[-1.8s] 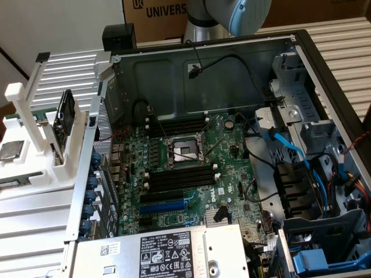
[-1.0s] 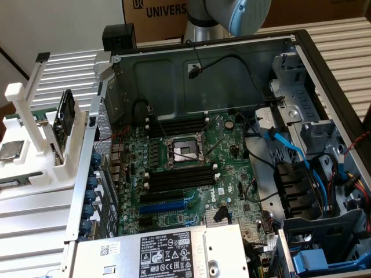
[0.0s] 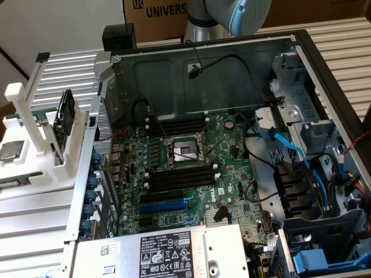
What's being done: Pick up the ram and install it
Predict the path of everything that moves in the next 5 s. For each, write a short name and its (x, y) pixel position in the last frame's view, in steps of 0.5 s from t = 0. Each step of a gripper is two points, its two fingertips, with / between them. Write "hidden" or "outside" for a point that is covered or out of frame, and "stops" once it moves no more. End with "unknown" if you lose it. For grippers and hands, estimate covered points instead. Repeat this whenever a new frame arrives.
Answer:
black robot gripper: outside outside (3, 148)/(0, 160) (4, 152)/(0, 164) (6, 155)/(0, 167) (7, 156)/(0, 168) (10, 156)/(4, 168) (12, 158)/(7, 170) (14, 161)/(10, 174) (17, 166)/(14, 179) (19, 170)/(16, 183)

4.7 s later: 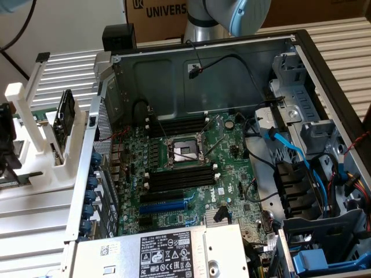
green RAM stick: (10, 181) (10, 181) (10, 181) (10, 181) (10, 181) (10, 181) (10, 181) (10, 181) (8, 178) (3, 172) (1, 166)
black robot gripper: (19, 167)/(15, 181) (20, 170)/(16, 184) (20, 171)/(17, 184) (22, 172)/(19, 185) (23, 173)/(20, 185) (23, 173)/(20, 185) (23, 176)/(21, 183) (22, 177)/(21, 181) (20, 174)/(19, 178) (14, 167)/(13, 171) (9, 161)/(7, 165)

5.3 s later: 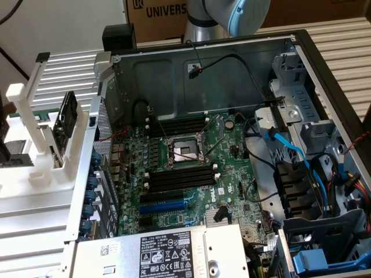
green RAM stick: (0, 163) (0, 156) (0, 149) (0, 141) (0, 133) (0, 126) (0, 120) (0, 115) (0, 109) (0, 104) (3, 99)
black robot gripper: (6, 158)/(5, 162) (2, 152)/(2, 156) (0, 148)/(0, 152) outside outside outside outside outside outside (0, 98)/(0, 103) (6, 93)/(6, 98)

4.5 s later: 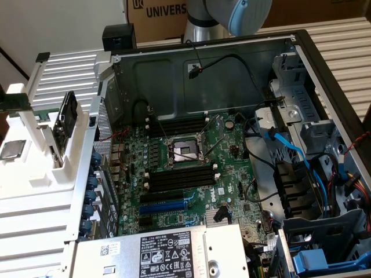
green RAM stick: (0, 104) (3, 99) (5, 94) (8, 89) (14, 85) (20, 81) (28, 77) (36, 74) (44, 71) (54, 68) (67, 65)
black robot gripper: (0, 98)/(0, 103) (6, 93)/(6, 98) (12, 88)/(11, 92) (18, 83)/(17, 87) (23, 80)/(22, 84) (29, 76)/(28, 80) (38, 73)/(36, 77) (46, 69)/(45, 73) (54, 66)/(52, 70) (63, 63)/(62, 67) (77, 60)/(76, 64)

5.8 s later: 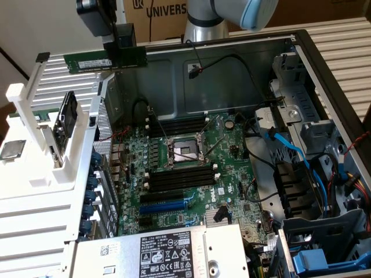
green RAM stick: (106, 60) (123, 58) (141, 56) (154, 56) (159, 58) (161, 61) (162, 65) (164, 70) (167, 75) (170, 83) (172, 88)
black robot gripper: (115, 56)/(114, 60) (132, 54)/(132, 58) (150, 52)/(150, 56) (163, 52)/(163, 56) (169, 54)/(169, 58) (170, 57)/(170, 61) (171, 61)/(171, 65) (174, 66)/(174, 70) (176, 71)/(176, 75) (179, 79)/(179, 83) (181, 84)/(181, 88)

